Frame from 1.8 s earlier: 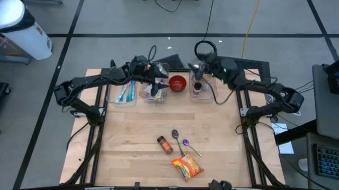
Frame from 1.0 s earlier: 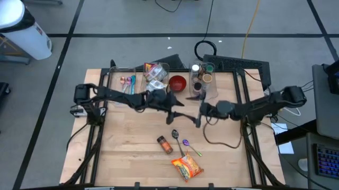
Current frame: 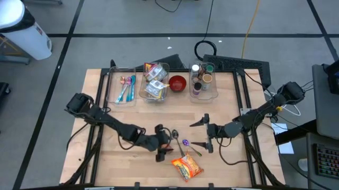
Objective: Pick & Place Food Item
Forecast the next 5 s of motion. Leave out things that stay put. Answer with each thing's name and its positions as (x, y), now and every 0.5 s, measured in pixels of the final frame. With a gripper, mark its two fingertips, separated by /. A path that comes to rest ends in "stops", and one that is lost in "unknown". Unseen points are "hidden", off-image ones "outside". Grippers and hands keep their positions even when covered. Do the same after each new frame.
robot's left gripper: (173, 139)/(174, 149) (167, 136)/(167, 145) (161, 132)/(158, 142) (162, 135)/(157, 143) (164, 136)/(158, 143) (164, 137)/(159, 145) (167, 137)/(164, 145) (171, 130)/(168, 139) (173, 127)/(173, 135) stops
robot's right gripper: (191, 143)/(190, 127) (191, 141)/(190, 125) (192, 136)/(192, 121) (190, 129)/(191, 116) (189, 128)/(191, 114) (190, 128)/(191, 115) (190, 130)/(191, 117) (191, 131)/(192, 119) (191, 131)/(191, 118) (190, 128)/(191, 115) (190, 127)/(191, 115)

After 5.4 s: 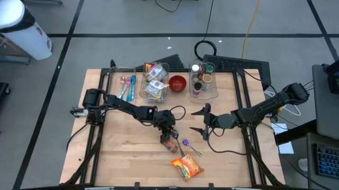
dark grey spoon: (178, 142) (178, 142) (178, 143) (172, 138) (161, 126) (136, 99) (129, 94) (122, 89) (121, 87) (123, 88) (125, 89)
orange spice bottle with black cap: (169, 144) (169, 144) (169, 145) (166, 146) (162, 148) (160, 148) (164, 147) (167, 146) stops
robot's left gripper: (173, 130)/(173, 134) (173, 128)/(174, 132) (174, 129)/(175, 134) (176, 131)/(176, 131) (164, 112)/(164, 112) (132, 87)/(132, 87) (119, 68)/(119, 68) (119, 72)/(119, 72) (122, 79)/(122, 79) (125, 79)/(125, 79) (125, 77)/(127, 79)

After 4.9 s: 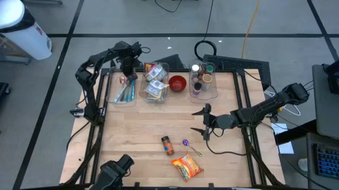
robot's left gripper: (126, 77)/(127, 79) (122, 75)/(124, 78) (132, 71)/(133, 74) (145, 75)/(146, 79) (153, 98)/(153, 102) (153, 106)/(154, 110) (153, 111)/(153, 115) stops
robot's right gripper: (191, 128)/(192, 115) (191, 128)/(192, 115) (190, 127)/(191, 115) (188, 126)/(189, 113) (186, 116)/(189, 103) stops

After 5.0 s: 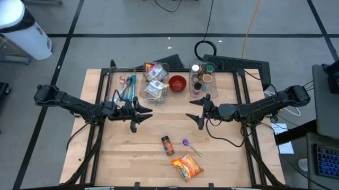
robot's left gripper: (153, 111)/(153, 115) (153, 112)/(153, 116) (153, 105)/(153, 109) (152, 94)/(154, 102) (153, 98)/(154, 108) (153, 116)/(151, 126) (157, 129)/(157, 138) (170, 137)/(170, 147) (173, 130)/(173, 139) (174, 126)/(173, 135) (175, 122)/(173, 131)
robot's right gripper: (186, 114)/(189, 103) (186, 114)/(189, 102) (186, 113)/(189, 102) (186, 113)/(189, 102) (186, 113)/(189, 102) (186, 113)/(189, 102) (186, 117)/(187, 107) (189, 139)/(188, 126) (185, 138)/(185, 127) (184, 142)/(183, 134) (184, 145)/(183, 138)

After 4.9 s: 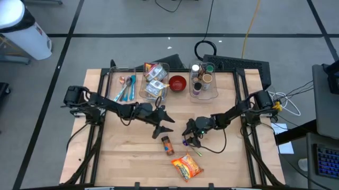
iridescent purple spoon: (191, 147) (191, 147) (192, 148) (189, 131) (185, 119) (179, 112) (171, 108) stops
robot's left gripper: (175, 123)/(173, 131) (175, 123)/(173, 131) (175, 123)/(173, 131) (175, 120)/(173, 128) (172, 105)/(172, 114) (174, 103)/(174, 111) (174, 104)/(174, 111) (174, 105)/(174, 112) (174, 107)/(174, 110) stops
robot's right gripper: (184, 144)/(183, 137) (185, 144)/(184, 140) (184, 141)/(184, 140) (179, 125)/(179, 125) (183, 103)/(183, 103) (181, 100)/(181, 100) (171, 98)/(171, 98) (171, 95)/(171, 95) stops

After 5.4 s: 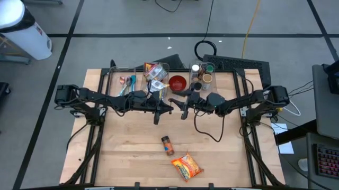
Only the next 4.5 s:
iridescent purple spoon: (171, 105) (160, 101) (140, 94) (120, 87) (124, 86) (126, 87) (127, 90) stops
robot's left gripper: (173, 109)/(173, 109) (165, 101)/(165, 101) (136, 86)/(136, 86) (123, 82)/(123, 82) (122, 83)/(123, 83) (126, 81)/(126, 81) (125, 87)/(125, 87) (125, 90)/(125, 90) (125, 90)/(126, 90) (122, 87)/(125, 89)
robot's right gripper: (170, 98)/(172, 92) (173, 98)/(176, 90) (179, 101)/(181, 93) (182, 106)/(184, 99) (185, 109)/(187, 104) stops

